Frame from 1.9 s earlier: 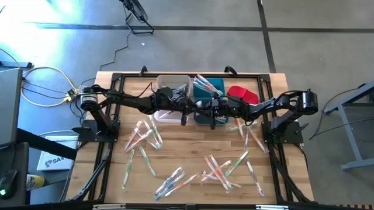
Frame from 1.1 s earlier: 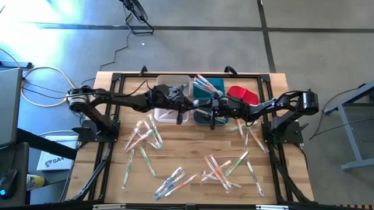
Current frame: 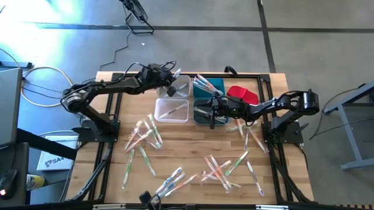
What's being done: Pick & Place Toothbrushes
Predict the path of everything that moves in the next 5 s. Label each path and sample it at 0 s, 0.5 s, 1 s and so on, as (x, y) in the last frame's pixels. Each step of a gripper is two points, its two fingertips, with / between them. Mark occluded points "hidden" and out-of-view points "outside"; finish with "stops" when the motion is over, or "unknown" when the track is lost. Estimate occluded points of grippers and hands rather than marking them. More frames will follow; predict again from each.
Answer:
wrapped blue toothbrush: (174, 78) (173, 81) (171, 85) (171, 88) stops
robot's left gripper: (175, 78)/(176, 79) (172, 83)/(172, 84) (170, 83)/(173, 86) (174, 84)/(175, 86) (176, 88)/(176, 88) (173, 97)/(173, 97) (167, 113)/(167, 113) (165, 128)/(165, 128) (158, 133)/(158, 133) (146, 127)/(146, 127) (139, 136)/(139, 136)

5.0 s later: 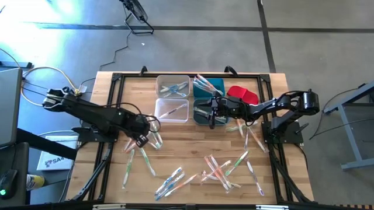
wrapped orange toothbrush: (139, 141) (139, 141) (139, 141) (138, 142) (138, 142) (139, 142) (150, 132) (164, 120) (179, 110) (188, 106) (193, 107)
robot's left gripper: (139, 136)/(139, 136) (138, 137)/(139, 139) (138, 136)/(141, 140) (137, 140)/(139, 144) (137, 141)/(140, 145) (138, 143)/(138, 143) (151, 142)/(151, 143) (165, 124)/(166, 124) (183, 107)/(183, 108) (196, 108)/(196, 109) (200, 108)/(200, 109)

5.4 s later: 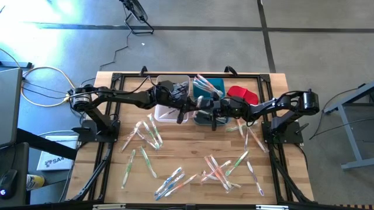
wrapped orange toothbrush: (198, 107) (198, 108) (199, 108) (200, 109) (200, 109) (200, 109) (199, 108) (201, 103) (200, 89) (201, 79) (205, 77)
robot's left gripper: (201, 108)/(201, 108) (201, 110)/(201, 110) (201, 110)/(201, 111) (203, 111)/(203, 112) (203, 111)/(203, 112) (203, 107)/(203, 112) (202, 108)/(202, 114) (189, 103)/(188, 109) (171, 105)/(170, 112) (159, 108)/(158, 115) (159, 109)/(158, 116)
robot's right gripper: (196, 115)/(197, 109) (197, 114)/(196, 110) (197, 114)/(196, 110) (197, 114)/(197, 110) (197, 112)/(197, 112) (197, 113)/(197, 112) (197, 112)/(197, 112) (198, 108)/(199, 107) (196, 94)/(196, 93) (199, 82)/(199, 82) (206, 81)/(207, 80)

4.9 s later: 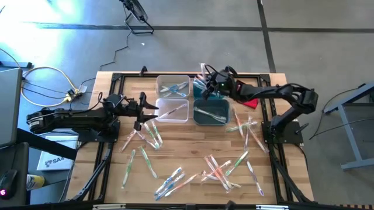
wrapped orange toothbrush: (204, 76) (209, 78) (209, 81) (208, 85) stops
robot's right gripper: (204, 81)/(204, 80) (210, 82)/(210, 81) (211, 86)/(211, 85) (211, 87)/(212, 84) (208, 81)/(209, 78) (203, 81)/(203, 81) (200, 73)/(200, 73) (196, 74)/(196, 74) (195, 77)/(198, 73) stops

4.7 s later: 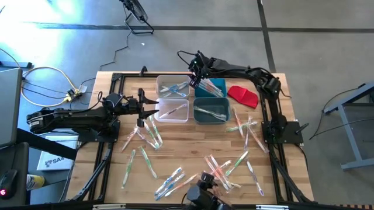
wrapped orange toothbrush: (210, 86) (210, 86) (210, 86) (211, 87) (211, 87) (217, 87) (217, 88) (215, 93) stops
robot's right gripper: (193, 78)/(196, 73) (194, 76)/(195, 73) (194, 76)/(194, 76) (193, 83)/(193, 83) (197, 87)/(197, 86) (199, 90)/(199, 90) (199, 91)/(199, 89) (198, 86)/(198, 82) (198, 89)/(198, 86) (195, 89)/(196, 88) (198, 91)/(198, 91)

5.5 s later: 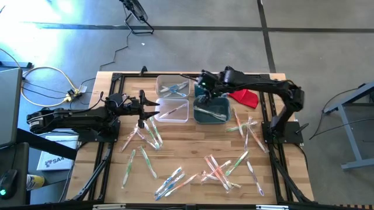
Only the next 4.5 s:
robot's right gripper: (210, 92)/(210, 92) (225, 98)/(225, 98) (231, 103)/(231, 103) (233, 110)/(233, 110) (229, 112)/(229, 112) (238, 113)/(238, 113) (240, 117)/(240, 117) (238, 120)/(241, 118) stops

